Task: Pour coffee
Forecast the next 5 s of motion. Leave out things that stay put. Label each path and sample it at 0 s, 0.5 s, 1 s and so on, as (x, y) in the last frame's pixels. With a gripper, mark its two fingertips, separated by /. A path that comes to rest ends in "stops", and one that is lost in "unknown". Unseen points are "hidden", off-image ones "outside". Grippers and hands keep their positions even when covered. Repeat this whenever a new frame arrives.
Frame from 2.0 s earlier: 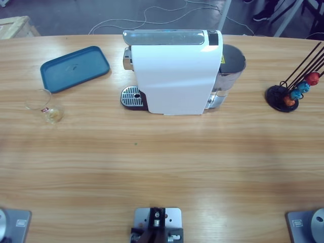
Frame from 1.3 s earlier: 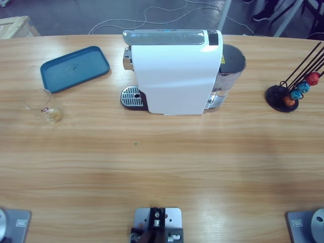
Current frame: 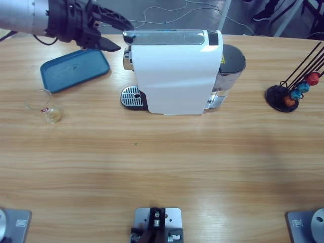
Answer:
silver coffee machine lid: (164, 37) (164, 37) (167, 18) (180, 18) (193, 17) (203, 16) stops
red coffee capsule: (312, 78) (312, 78) (312, 78) (312, 78) (312, 78) (312, 78) (312, 78) (312, 78) (313, 78) (313, 76) (313, 64)
left gripper: (134, 28)/(121, 48) (130, 29)/(125, 35) outside outside outside (67, 85)/(108, 109) (61, 85)/(103, 106) (56, 84)/(98, 103) (57, 83)/(98, 102) (59, 86)/(99, 104) (53, 85)/(93, 106)
right gripper: outside outside outside outside outside (309, 81)/(320, 73) (307, 80)/(316, 73) (302, 82)/(312, 75) (302, 81)/(310, 75) (304, 78)/(311, 71) (303, 68)/(311, 59)

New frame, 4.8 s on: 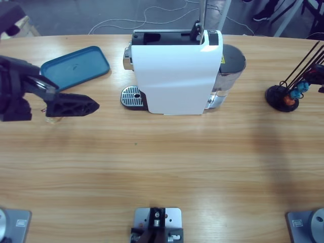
red coffee capsule: (313, 74) (313, 49) (312, 25) (255, 10) hidden (124, 5) (134, 17) (138, 26) (144, 30) hidden hidden
left gripper: (59, 88)/(100, 106) (44, 82)/(82, 105) (30, 77)/(64, 105) (10, 92)/(27, 123) outside outside outside outside outside outside outside
right gripper: (302, 76)/(310, 68) (304, 55)/(312, 45) (306, 33)/(313, 23) (248, 21)/(255, 8) outside (127, 12)/(127, 4) (138, 26)/(138, 17) (141, 37)/(142, 26) (149, 41)/(149, 29) (150, 44)/(154, 27) (126, 31)/(129, 16)

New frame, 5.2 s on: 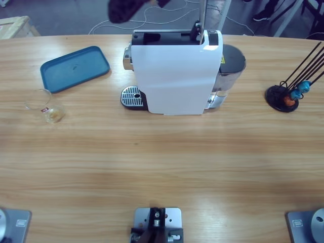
silver coffee machine lid: (203, 16) (203, 16) (199, 16) (179, 17) (162, 33) (164, 37) stops
clear glass cup: (45, 106) (45, 106) (45, 106) (45, 106) (45, 106) (45, 106) (45, 106) (45, 106) (48, 106) (64, 102) (93, 91)
left gripper: outside outside outside outside outside outside (0, 95)/(34, 102) (13, 94)/(50, 100) (31, 96)/(60, 102) (55, 89)/(78, 106) (92, 76)/(103, 99)
right gripper: (111, 21)/(111, 11) (212, 53)/(223, 35) outside outside (138, 29)/(138, 22) (132, 39)/(132, 32) (194, 65)/(204, 54) (236, 79)/(276, 64) (244, 93)/(284, 75) (294, 94)/(316, 78) outside

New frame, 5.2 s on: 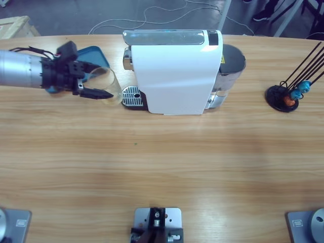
clear glass cup: (106, 86) (113, 86) (120, 87) (127, 87) stops
left gripper: (107, 70)/(113, 96) (114, 70)/(120, 97) (120, 70)/(128, 97) (127, 70)/(135, 98) (88, 73)/(103, 104) (65, 75)/(84, 107) (66, 75)/(84, 107) (67, 76)/(85, 108) (69, 78)/(87, 109) (71, 80)/(88, 110) (72, 81)/(89, 111)
right gripper: outside outside outside outside outside outside (219, 12)/(220, 10) (214, 22)/(215, 19) (213, 26)/(213, 23) (211, 29)/(211, 27) (210, 31)/(211, 28)

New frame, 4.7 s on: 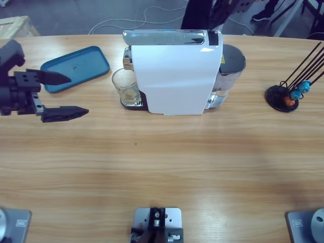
right gripper: (210, 31)/(211, 28) (210, 31)/(211, 29) (210, 31)/(211, 29) (213, 24)/(214, 21) outside outside (209, 22)/(220, 18) (205, 29)/(207, 27) (207, 30)/(208, 28) (208, 31)/(210, 29) (208, 29)/(215, 26)

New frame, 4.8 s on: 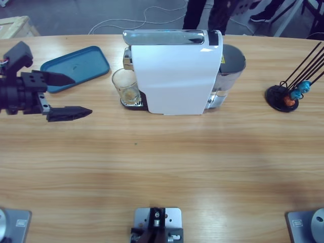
left gripper: (75, 82)/(93, 111) (76, 82)/(93, 111) (76, 82)/(93, 111) (76, 82)/(93, 111) (75, 82)/(92, 110) (70, 93)/(85, 125) (56, 96)/(71, 131) (49, 94)/(64, 130) (52, 91)/(68, 126) (52, 87)/(68, 123) (52, 85)/(67, 120)
right gripper: (209, 31)/(211, 29) (206, 25)/(222, 20) (204, 19)/(234, 11) (209, 20)/(243, 13) (226, 4)/(248, 7) (248, 39)/(274, 32) (290, 104)/(319, 84) (299, 123)/(323, 105) stops

